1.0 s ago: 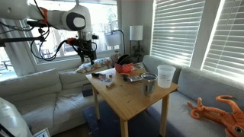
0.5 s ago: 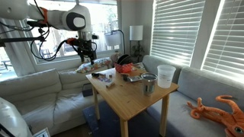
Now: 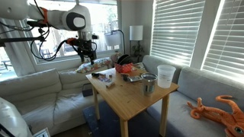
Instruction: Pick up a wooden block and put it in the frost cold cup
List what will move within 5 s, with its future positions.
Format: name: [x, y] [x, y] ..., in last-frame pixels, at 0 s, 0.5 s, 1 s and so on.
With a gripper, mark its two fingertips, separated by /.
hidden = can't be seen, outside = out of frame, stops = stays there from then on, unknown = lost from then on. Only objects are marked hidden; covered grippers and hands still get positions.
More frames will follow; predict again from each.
rectangular wooden block: [110, 85] [110, 85] [110, 85] [110, 85] [110, 85] [110, 85] [110, 85] [110, 85] [110, 85] [110, 84] [113, 77]
gripper: [93, 64]/[84, 62] [93, 64]/[84, 62] [100, 65]/[92, 62] [103, 72]/[95, 69] [105, 74]/[97, 71] [106, 78]/[98, 74] [109, 78]/[100, 74] [113, 80]/[104, 78] [113, 83]/[108, 82] [112, 84]/[109, 84] [114, 78]/[111, 77]

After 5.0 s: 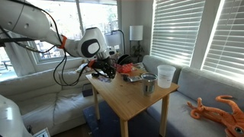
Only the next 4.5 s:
rectangular wooden block: [113, 77] [124, 75] [134, 67] [144, 56] [151, 53] [160, 50] [170, 53] [172, 56] [170, 61] [168, 65]
gripper: [114, 78]/[111, 77] [126, 73]/[124, 72] [133, 70]/[130, 68] [148, 57]/[145, 55] [148, 57]/[145, 55] [160, 52]/[157, 50] [171, 55]/[168, 53] [171, 58]/[168, 57] [169, 63]/[166, 62] [168, 68]/[164, 65]

